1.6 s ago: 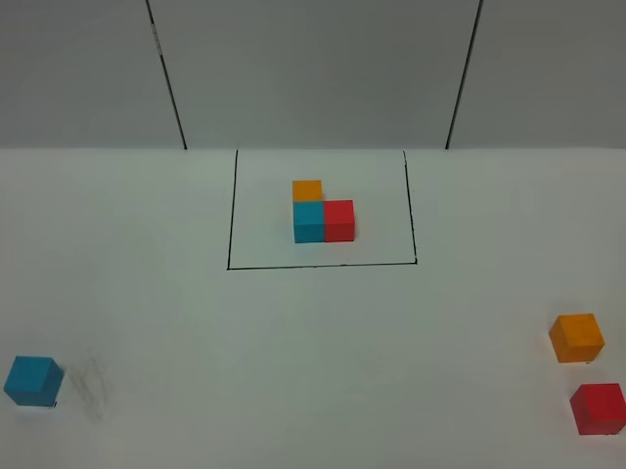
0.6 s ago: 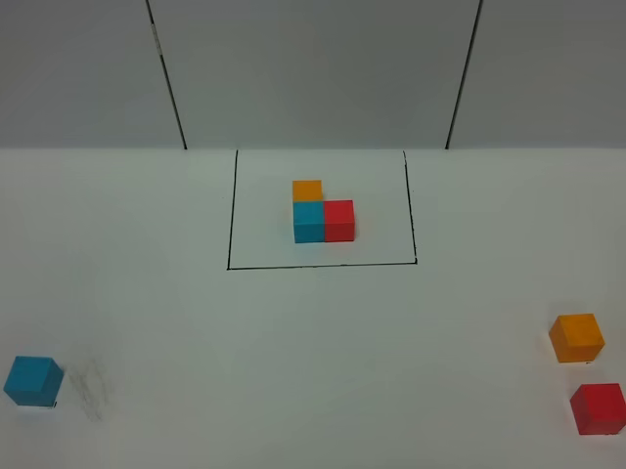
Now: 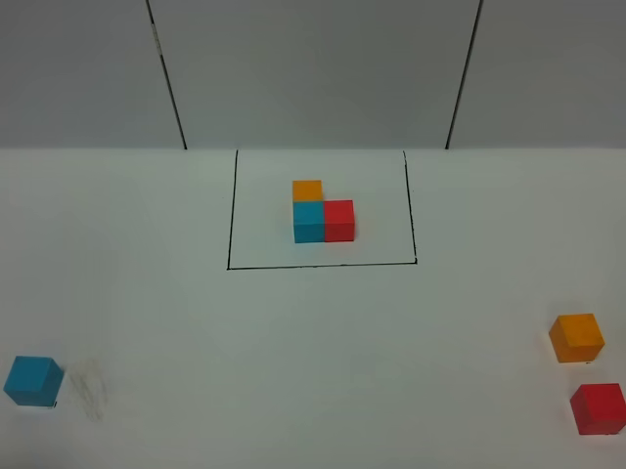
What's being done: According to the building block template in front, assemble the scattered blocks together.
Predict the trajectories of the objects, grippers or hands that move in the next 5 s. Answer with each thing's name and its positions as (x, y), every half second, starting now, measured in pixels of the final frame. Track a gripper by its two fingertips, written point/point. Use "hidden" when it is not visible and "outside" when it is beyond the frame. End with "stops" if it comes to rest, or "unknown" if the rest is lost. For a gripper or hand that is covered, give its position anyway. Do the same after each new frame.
blue cube: (33, 381) (33, 381) (33, 381) (33, 381) (33, 381) (33, 381) (28, 377) (124, 283) (229, 341) (300, 380) (312, 375)
left gripper: outside outside outside (33, 363)/(0, 365) (49, 377)/(0, 380) (61, 392)/(0, 396) (49, 388)/(3, 389) (129, 304)/(122, 273) (231, 372)/(229, 330) (300, 418)/(301, 369) (310, 416)/(313, 364)

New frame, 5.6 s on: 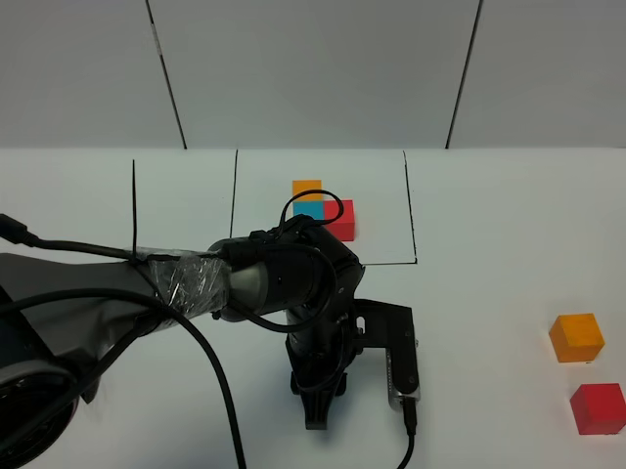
left gripper: (316, 418)/(320, 365) (316, 418)/(320, 365) (315, 426)/(317, 354) (270, 316)/(250, 281) outside outside outside outside outside outside outside

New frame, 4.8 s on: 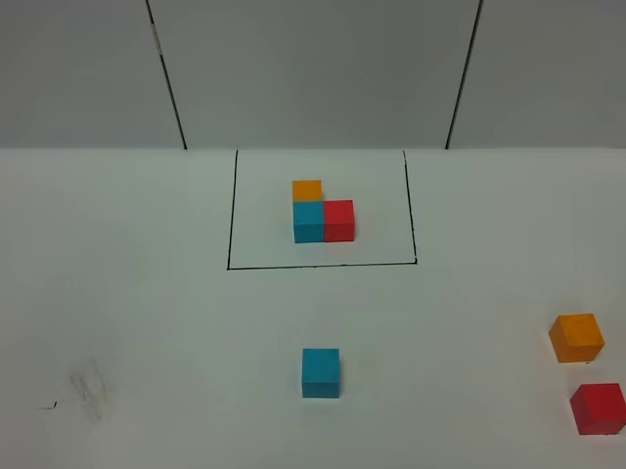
right gripper: outside outside outside outside outside (603, 361)/(624, 352) (596, 386)/(624, 377) (577, 400)/(624, 392) (561, 410)/(624, 403) (569, 413)/(624, 404) (578, 416)/(624, 405)

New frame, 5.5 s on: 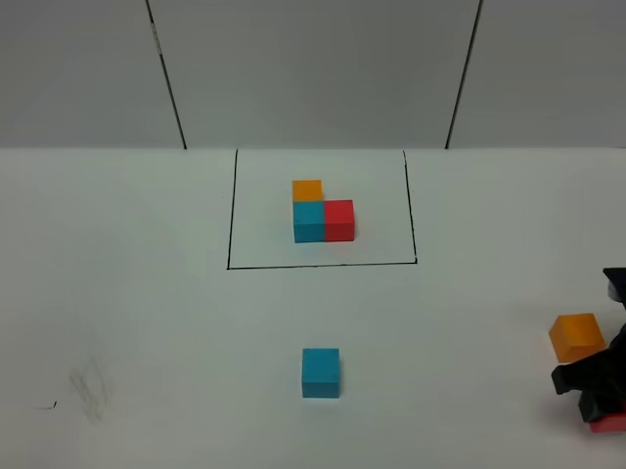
red cube: (608, 406) (540, 381) (472, 356) (415, 341) (397, 363) (374, 371) (359, 375) (354, 369) (355, 373) (355, 373) hidden
right gripper: (586, 419)/(624, 406) (531, 405)/(552, 379) (476, 391)/(479, 351) (425, 382)/(416, 333) (398, 398)/(397, 353) (378, 411)/(374, 362) (369, 414)/(361, 365) (364, 409)/(356, 360) (363, 414)/(357, 365) (363, 417)/(357, 363) (358, 418)/(352, 349)

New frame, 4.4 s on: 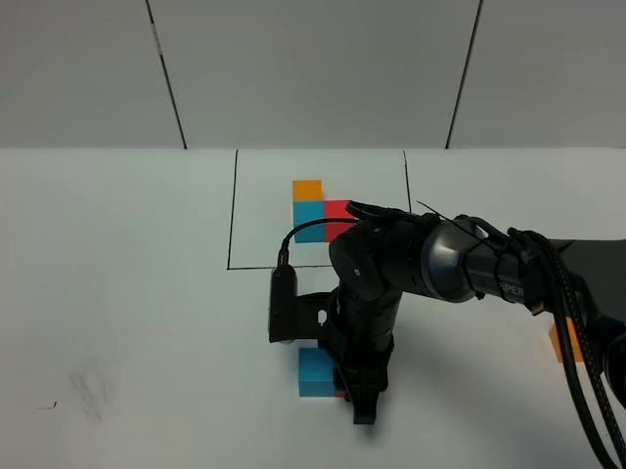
orange cube: (576, 338) (576, 338) (576, 338) (576, 338) (576, 338) (576, 338) (576, 338) (576, 338) (576, 338) (574, 336) (507, 304)
right gripper: (363, 415)/(357, 365) (363, 425)/(355, 354) (376, 368)/(387, 308) (513, 231)/(571, 208) (568, 236)/(622, 233) (561, 318)/(624, 320) (549, 323)/(624, 326) (540, 336)/(615, 339) (538, 346)/(609, 350) (550, 348)/(597, 343) (481, 317)/(531, 308)

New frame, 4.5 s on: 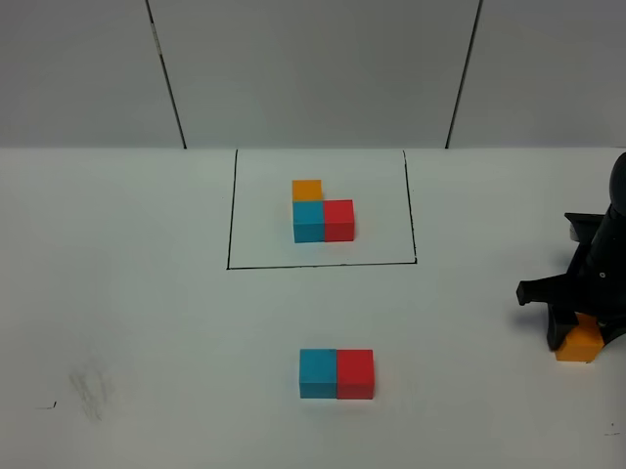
orange cube: (577, 337) (510, 305) (443, 273) (380, 252) (337, 257) (329, 280) (325, 305) (324, 318) (317, 338) stops
right gripper: (553, 349)/(600, 345) (484, 318)/(534, 310) (416, 287)/(468, 274) (351, 267)/(405, 251) (310, 272)/(362, 260) (306, 293)/(351, 286) (303, 318)/(345, 315) (304, 330)/(345, 329) (297, 353)/(338, 349) (295, 351)/(337, 349) (291, 356)/(334, 353)

